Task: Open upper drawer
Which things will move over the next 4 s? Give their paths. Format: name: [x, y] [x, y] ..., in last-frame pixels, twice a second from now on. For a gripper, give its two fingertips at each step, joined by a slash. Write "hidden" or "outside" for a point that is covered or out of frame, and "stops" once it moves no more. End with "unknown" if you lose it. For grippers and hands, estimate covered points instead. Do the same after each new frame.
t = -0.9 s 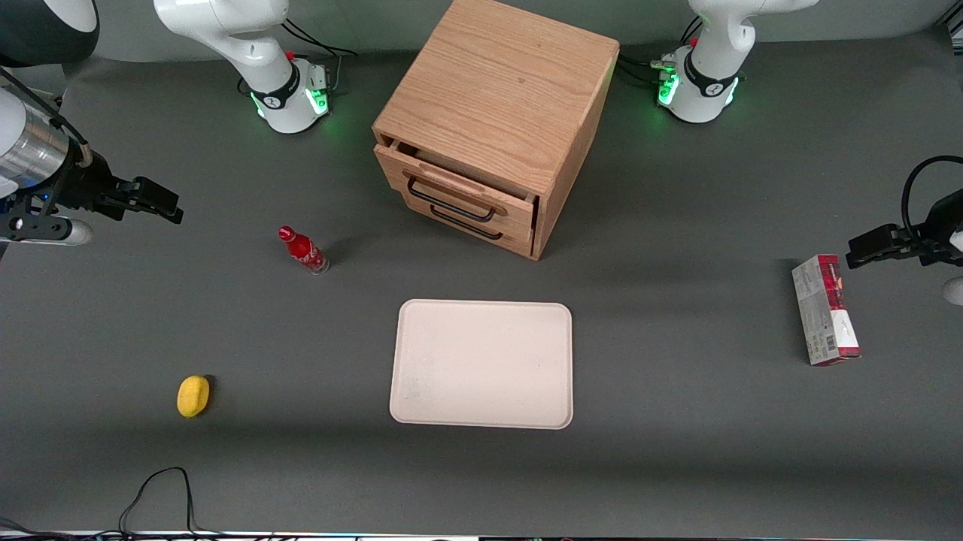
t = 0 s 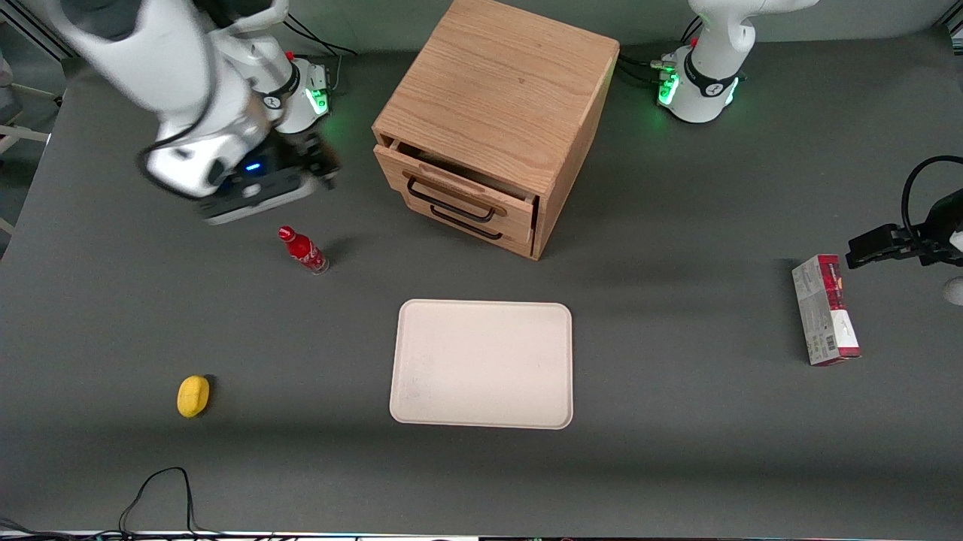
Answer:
wooden upper drawer with black handle: [483, 128] [483, 128] [483, 128] [483, 128] [472, 151] [447, 201] [433, 230] [429, 240] [429, 240]
gripper: [274, 203]/[330, 184] [388, 186]/[423, 144] [420, 222]/[446, 179] [427, 243]/[451, 202] [424, 261]/[445, 219] [378, 320]/[402, 277] [351, 355]/[380, 313] [319, 349]/[353, 304] [174, 305]/[227, 277]

